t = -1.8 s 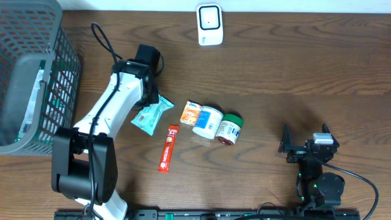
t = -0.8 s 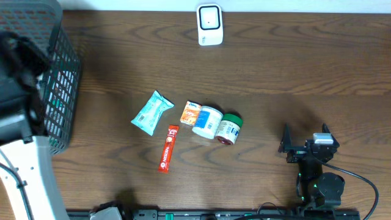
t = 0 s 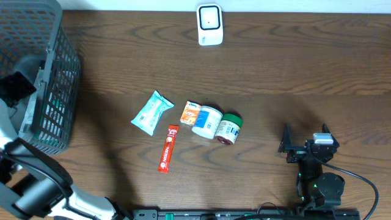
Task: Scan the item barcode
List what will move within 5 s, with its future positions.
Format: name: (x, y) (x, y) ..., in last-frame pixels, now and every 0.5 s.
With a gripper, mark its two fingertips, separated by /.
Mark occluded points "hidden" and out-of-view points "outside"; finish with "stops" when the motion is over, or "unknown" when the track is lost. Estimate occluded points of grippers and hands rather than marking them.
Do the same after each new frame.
green 3M gloves package: (46, 101) (45, 103) (45, 103) (32, 83) (48, 70) (89, 68) (130, 67) (148, 80) (148, 98) (149, 106) (138, 90)
robot's left gripper: outside/(20, 85) (10, 110)/(36, 96) (28, 106)/(38, 101) (19, 84)/(20, 83) outside outside (104, 47)/(106, 46) (144, 79)/(145, 79) (138, 92)/(139, 92) (140, 107)/(141, 106) (131, 92)/(131, 92)

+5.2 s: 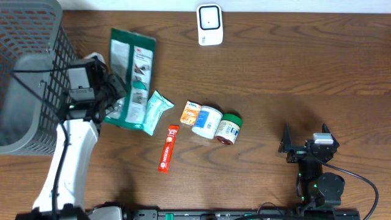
green 3M gloves package: (129, 79) (118, 96) (144, 106) (150, 112) (142, 114) stops
light teal wipes packet: (152, 113) (152, 113) (170, 112) (179, 111) stops
robot's left gripper: (117, 79)/(118, 78) (109, 94)/(110, 93) (143, 107)/(144, 107) (133, 106)/(134, 106) (123, 117)/(141, 112) (118, 97)/(140, 91) (83, 92)/(106, 80) (81, 95)/(107, 82) stops

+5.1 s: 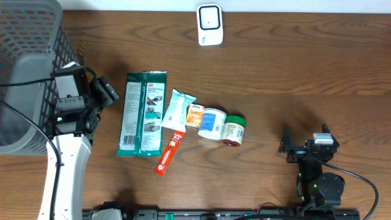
robot's right gripper: (286, 124)/(320, 125) (285, 125)/(319, 126) (301, 111)/(340, 112) (293, 105)/(331, 105) (279, 107)/(311, 105) (275, 112)/(298, 113) (266, 112)/(294, 116) (259, 124)/(285, 132) (259, 128)/(284, 136) (256, 130)/(280, 139) (246, 125)/(268, 134)

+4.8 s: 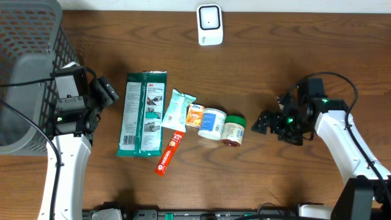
jar with green lid: (233, 131) (233, 131) (233, 131) (233, 131) (234, 131) (234, 131) (233, 131) (235, 132) (237, 133) (239, 134) (239, 137)
robot's right gripper: (253, 128)/(276, 137) (236, 127)/(256, 135) (236, 130)/(255, 137) (230, 129)/(231, 129) (234, 132)/(235, 132) (247, 136)/(249, 137) (227, 123)/(232, 123) (226, 134)/(230, 134) (230, 133)/(240, 133) (236, 147)/(257, 137) (231, 131)/(261, 127)

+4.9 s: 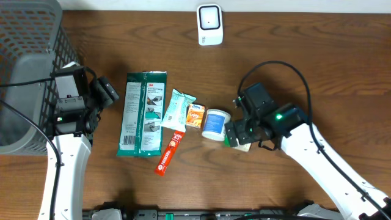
jar with green lid: (238, 138) (240, 134) (236, 139) (237, 140) (238, 139) (238, 133) (238, 127) (238, 122) stops
robot's right gripper: (229, 135)/(258, 128) (232, 135)/(260, 141) (229, 131)/(256, 137) (228, 131)/(255, 129) (229, 129)/(251, 122) (228, 133)/(241, 127) (239, 119)/(254, 113) (242, 116)/(270, 108) (231, 114)/(256, 113) (232, 114)/(249, 114) (232, 111)/(254, 111)

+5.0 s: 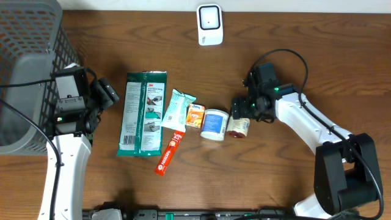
white tub with blue label: (214, 125) (213, 125) (216, 125) (221, 126) (224, 127) (227, 128) stops
jar with green lid: (239, 122) (245, 126) (246, 126) (260, 112) (254, 105) (264, 114) stops
robot's right gripper: (232, 111)/(254, 111) (233, 118)/(256, 122) (237, 116)/(253, 119) (252, 98)/(269, 100) (250, 88)/(268, 90) (256, 94)/(278, 98) (254, 97)/(285, 100) (273, 100)/(303, 99) (256, 101)/(285, 98) (254, 108)/(278, 106) (252, 116)/(276, 112)

